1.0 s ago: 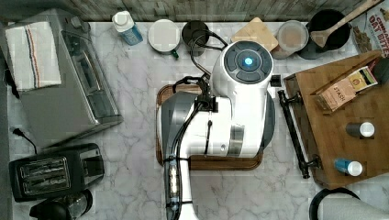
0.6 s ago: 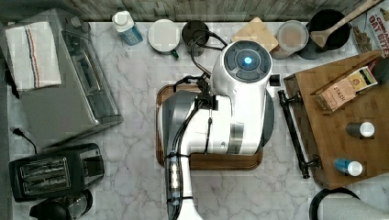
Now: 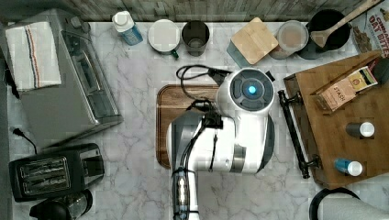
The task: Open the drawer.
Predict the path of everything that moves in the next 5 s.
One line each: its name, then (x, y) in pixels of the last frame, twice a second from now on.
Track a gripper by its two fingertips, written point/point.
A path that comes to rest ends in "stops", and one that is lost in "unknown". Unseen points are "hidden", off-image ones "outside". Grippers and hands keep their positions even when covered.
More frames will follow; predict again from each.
wooden drawer with black handle: (345, 117) (345, 117) (345, 117) (345, 117) (345, 117) (345, 117) (345, 117) (343, 118) (340, 119) (335, 121) (320, 126)
gripper: (240, 113)/(211, 107) (257, 117)/(228, 122) (285, 116)/(256, 122) (303, 119)/(276, 125) (311, 116)/(283, 124) (310, 121)/(284, 129) (304, 124)/(278, 130) (298, 129)/(273, 134) (297, 130)/(274, 138) (291, 131)/(268, 139) (281, 134)/(257, 137)

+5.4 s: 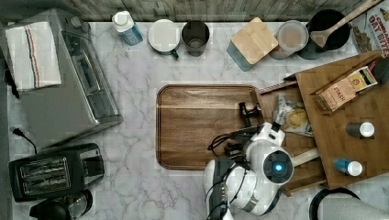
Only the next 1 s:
wooden drawer with black handle: (308, 129) (292, 135) (289, 136)
gripper: (259, 140)/(235, 145) (240, 145)/(217, 153) (238, 147)/(215, 154)

